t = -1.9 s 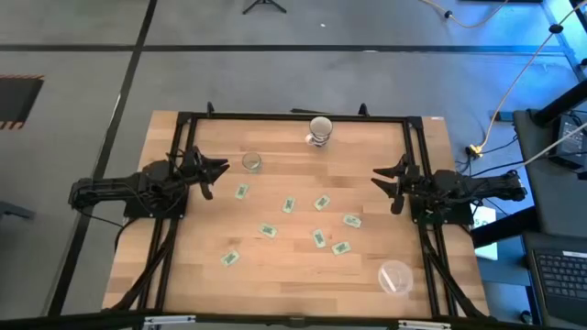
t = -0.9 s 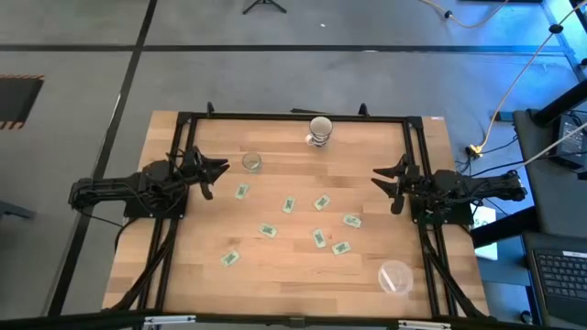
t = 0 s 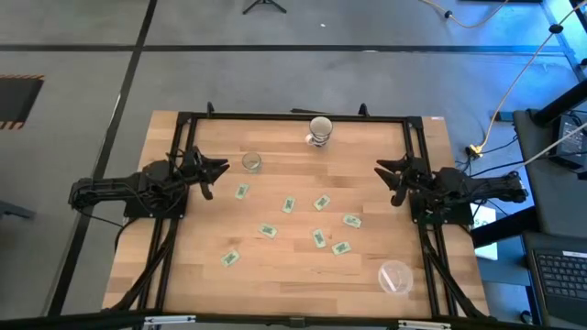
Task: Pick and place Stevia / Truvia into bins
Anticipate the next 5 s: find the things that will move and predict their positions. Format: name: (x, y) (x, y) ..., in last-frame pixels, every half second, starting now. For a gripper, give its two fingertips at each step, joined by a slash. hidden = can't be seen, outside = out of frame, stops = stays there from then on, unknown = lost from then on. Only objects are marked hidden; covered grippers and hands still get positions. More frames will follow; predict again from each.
robot's left gripper: (228, 161)/(230, 165) (228, 160)/(230, 164) (230, 164)/(231, 169) (233, 168)/(235, 176) (233, 168)/(235, 176) (233, 167)/(235, 174) stops
robot's right gripper: (374, 169)/(376, 161) (343, 174)/(346, 164) (304, 199)/(305, 190) (316, 197)/(320, 190) (325, 196)/(332, 192) (324, 200)/(331, 196) (323, 203)/(330, 200) (325, 205)/(331, 201) (330, 203)/(331, 203) (321, 199)/(321, 198) (356, 211)/(356, 211)

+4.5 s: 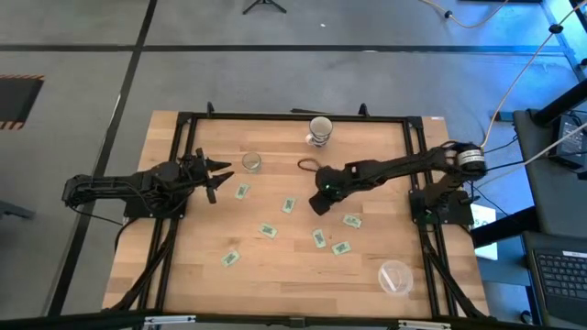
robot's right gripper: (321, 199)/(321, 198) (356, 211)/(356, 211) (397, 267)/(397, 267) (397, 278)/(397, 278) (393, 282)/(393, 282) (392, 283)/(392, 283) (397, 282)/(402, 279) (376, 257)/(380, 253) (352, 216)/(355, 212) (364, 187)/(368, 184) (363, 199)/(367, 198)

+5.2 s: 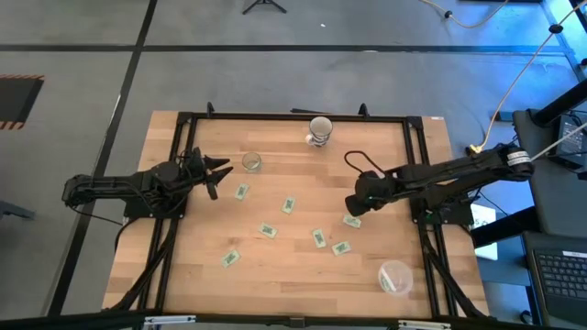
robot's right gripper: (357, 207)/(361, 206) (355, 206)/(362, 203) (353, 212)/(360, 208) (355, 220)/(363, 216) (356, 224)/(364, 220) (358, 224)/(363, 221) (359, 224)/(363, 222) (360, 223)/(362, 222) (362, 226)/(363, 225) (372, 238)/(373, 236) (407, 261)/(409, 259)

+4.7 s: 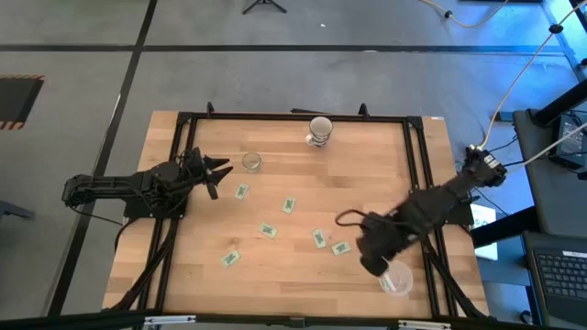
robot's right gripper: (386, 256)/(388, 254) (410, 269)/(412, 268) (399, 276)/(401, 275) (398, 277)/(401, 275) (397, 281)/(402, 278) (359, 265)/(362, 260) (349, 255)/(349, 249) (349, 253)/(347, 247) (349, 252)/(347, 246) (346, 253)/(344, 248) (344, 252)/(342, 248)

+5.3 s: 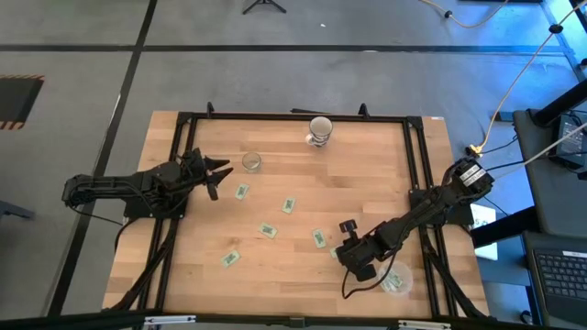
green sweetener packet: (339, 250) hidden hidden hidden hidden hidden hidden (392, 281) stops
robot's right gripper: (343, 250)/(343, 249) (346, 249)/(346, 249) (375, 278)/(375, 277) (395, 280)/(395, 279) (394, 282)/(394, 282) (395, 286)/(397, 281) (375, 286)/(377, 280) (347, 263)/(346, 257) (329, 248)/(327, 242) (323, 248)/(321, 242) (321, 249)/(319, 244)

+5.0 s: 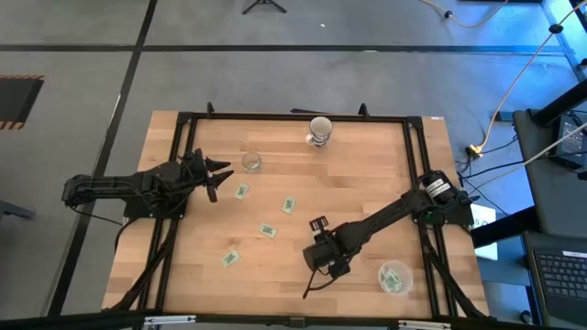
robot's right gripper: (321, 249)/(319, 244) (320, 250)/(318, 245) (321, 249)/(320, 246) (321, 247)/(321, 247) (332, 248)/(332, 247) (384, 274)/(384, 273) (389, 281)/(390, 280) (385, 286)/(385, 285) (386, 286)/(387, 285) (393, 279)/(396, 273) (360, 270)/(363, 262)

